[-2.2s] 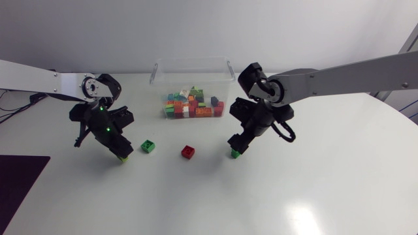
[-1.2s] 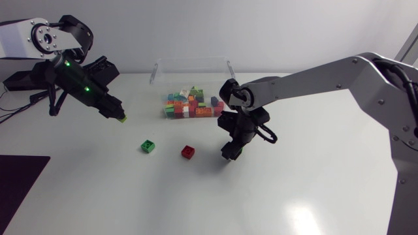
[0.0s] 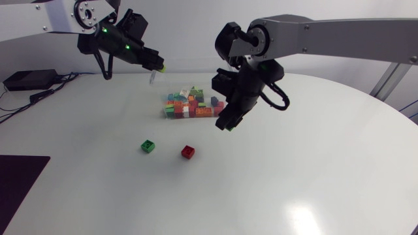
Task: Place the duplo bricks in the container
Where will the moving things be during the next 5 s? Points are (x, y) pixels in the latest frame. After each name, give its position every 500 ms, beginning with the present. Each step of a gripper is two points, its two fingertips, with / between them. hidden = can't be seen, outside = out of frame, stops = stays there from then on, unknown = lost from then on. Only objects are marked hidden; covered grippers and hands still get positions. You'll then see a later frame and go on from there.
lime green duplo brick: (161, 68) (168, 50) (169, 89) (169, 99) (169, 99) (169, 99) (169, 99) (169, 99) (169, 99) (169, 99) hidden
green duplo brick: (148, 146) (148, 146) (148, 146) (148, 146) (148, 146) (148, 146) (148, 146) (147, 147) (145, 143) (135, 124) (129, 102)
green duplo brick: (229, 126) (223, 104) hidden hidden hidden (209, 104) (208, 103) (208, 103) hidden hidden (208, 103)
robot's left gripper: (156, 67)/(163, 70) (163, 50)/(171, 52) (152, 46)/(173, 50) (132, 96)/(152, 108) (127, 125)/(144, 139) (128, 133)/(144, 148) (136, 134)/(152, 146) (143, 143)/(153, 150) (144, 147)/(150, 151) (132, 124)/(138, 129) (125, 101)/(133, 105)
robot's right gripper: (229, 131)/(235, 124) (222, 109)/(229, 104) (219, 69)/(227, 64) (210, 58)/(218, 54) (206, 59)/(213, 55) (200, 64)/(220, 55) (207, 62)/(231, 52) (196, 105)/(218, 88) (185, 152)/(201, 132) (182, 160)/(196, 141) (183, 162)/(193, 148)

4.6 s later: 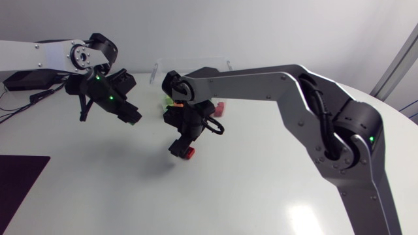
green duplo brick: (132, 119) (129, 98) (135, 73) (154, 55) (189, 90) (211, 96) (214, 95) stops
red duplo brick: (188, 152) (188, 152) (193, 155) (212, 118) (222, 95) (218, 63) (209, 54) hidden hidden (207, 97) (207, 97)
robot's left gripper: (129, 119)/(136, 124) (125, 98)/(133, 102) (130, 74)/(138, 78) (148, 52)/(156, 55) (167, 55)/(183, 60) (153, 52)/(176, 59) (126, 61)/(152, 71) (113, 72)/(140, 82) (90, 80)/(120, 91) (55, 91)/(91, 103) (42, 98)/(82, 112)
robot's right gripper: (181, 160)/(194, 142) (184, 163)/(193, 151) (191, 161)/(196, 154) (208, 124)/(214, 117) (217, 100)/(224, 94) (210, 59)/(218, 55) (203, 56)/(211, 53) (196, 63)/(205, 59) (207, 52)/(229, 42) (251, 41)/(284, 28) (318, 48)/(364, 35)

